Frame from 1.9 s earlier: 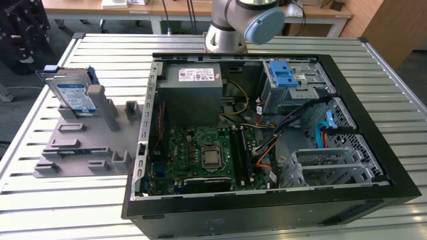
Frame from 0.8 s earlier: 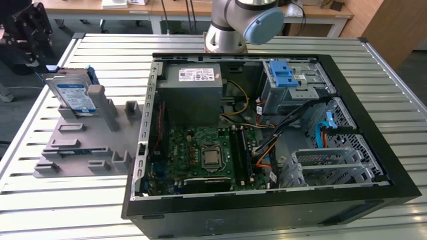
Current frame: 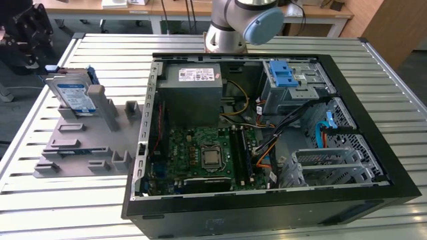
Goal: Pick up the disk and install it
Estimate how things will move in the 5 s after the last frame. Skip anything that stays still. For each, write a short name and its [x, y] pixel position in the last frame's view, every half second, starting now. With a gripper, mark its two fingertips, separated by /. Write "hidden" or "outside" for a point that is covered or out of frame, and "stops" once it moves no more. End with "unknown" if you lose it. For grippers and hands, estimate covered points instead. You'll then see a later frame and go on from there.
black robot gripper: [42, 75]/[49, 61] [43, 76]/[51, 62] [46, 79]/[53, 65] [48, 82]/[56, 68] [50, 83]/[58, 70] [52, 84]/[58, 70] [52, 85]/[59, 71] [53, 86]/[60, 72] stops

